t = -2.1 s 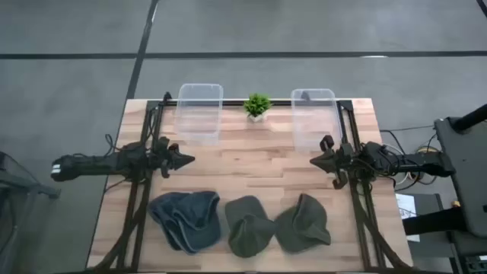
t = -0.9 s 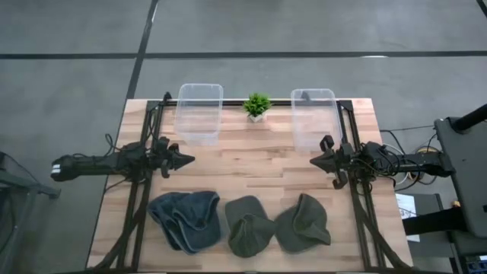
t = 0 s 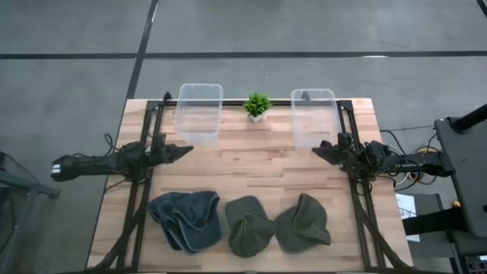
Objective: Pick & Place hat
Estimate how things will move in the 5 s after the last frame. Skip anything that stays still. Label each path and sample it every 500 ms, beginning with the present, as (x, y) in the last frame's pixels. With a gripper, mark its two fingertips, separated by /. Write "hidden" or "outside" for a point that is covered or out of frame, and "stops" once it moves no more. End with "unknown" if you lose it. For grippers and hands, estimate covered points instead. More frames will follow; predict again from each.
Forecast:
olive green cap: (303, 225) (303, 225) (303, 225) (303, 225) (303, 225) (303, 225) (303, 225) (300, 203) (297, 172) (298, 137) (314, 95)
robot's right gripper: (311, 149)/(311, 149) (309, 148)/(309, 148) (307, 187)/(307, 187) (288, 205)/(285, 200) (286, 215)/(282, 207) (289, 218)/(285, 211) (289, 216)/(289, 216) (287, 200)/(287, 199) (297, 162)/(297, 162) (314, 125)/(314, 125) (336, 90)/(336, 90)

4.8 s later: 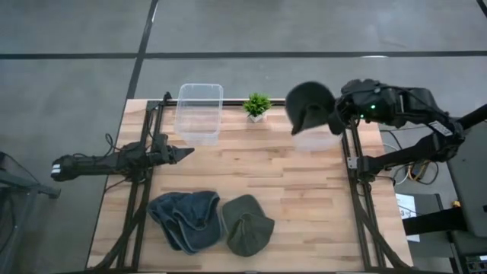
olive green cap: (310, 106) (320, 80) (321, 75) (315, 83) (316, 93) (316, 104) (313, 113) (310, 118) (308, 121) (307, 124) (307, 126)
robot's right gripper: (329, 102)/(329, 102) (340, 81)/(340, 81) (342, 77)/(342, 77) (335, 82)/(335, 82) (332, 89)/(332, 89) (330, 95)/(330, 95) (324, 105)/(324, 105) (318, 108)/(318, 108) (314, 113)/(314, 113) (312, 115)/(312, 115) (312, 112)/(316, 110)

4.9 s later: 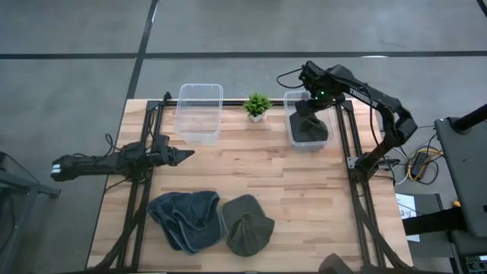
robot's right gripper: (312, 112)/(316, 111) (309, 106)/(316, 103) (304, 87)/(309, 84) (295, 96)/(298, 93) (271, 120)/(273, 118) (252, 156)/(255, 151) (245, 186)/(251, 177) (248, 197)/(256, 188) (250, 204)/(257, 196) (250, 211)/(256, 203) (251, 211)/(254, 207)

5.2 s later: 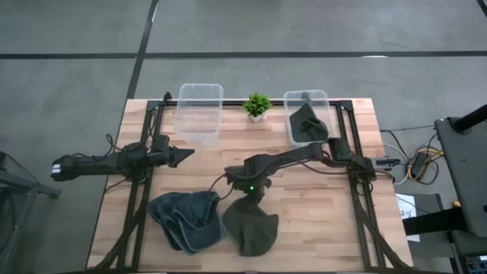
olive green cap: (250, 227) (246, 213) (241, 200) (240, 177) (249, 165) (282, 186) (346, 203) (328, 189) (258, 128) (273, 90) (296, 74)
robot's right gripper: (252, 210)/(252, 209) (250, 203)/(250, 203) (249, 187)/(249, 187) (253, 166)/(253, 165) (262, 152)/(262, 152) (288, 147)/(287, 147) (336, 158)/(336, 158) (312, 152)/(312, 152) (263, 113)/(263, 113) (288, 88)/(288, 88) (312, 79)/(312, 79)

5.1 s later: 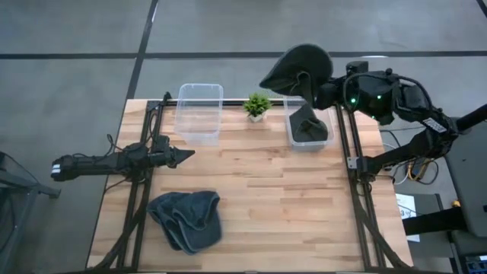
olive green cap: (300, 72) (303, 69) (298, 72) (298, 93) (310, 113) (311, 121) (306, 123) (301, 123) stops
robot's right gripper: (317, 78)/(317, 78) (323, 72)/(323, 72) (316, 70)/(316, 70) (315, 87)/(315, 87) (327, 107)/(327, 107) (320, 117)/(320, 117) (311, 111)/(311, 111) (306, 114)/(306, 114) (309, 114)/(314, 112) (321, 97)/(328, 96) (318, 81)/(321, 80)

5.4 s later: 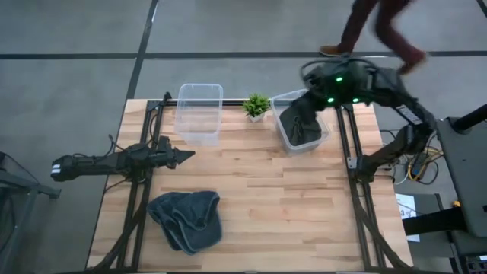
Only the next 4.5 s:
robot's left gripper: (195, 154)/(195, 154) (195, 154)/(195, 154) (194, 153)/(194, 153) (190, 144)/(189, 143) (192, 145)/(193, 145) (196, 165)/(199, 169) (190, 180)/(195, 187) (187, 192)/(193, 199) (189, 198)/(193, 204) (193, 199)/(193, 200)
robot's right gripper: (290, 105)/(290, 105) (258, 133)/(258, 133) (252, 142)/(252, 142) (252, 146)/(252, 146) (254, 150)/(254, 150) (257, 157)/(257, 157) stops

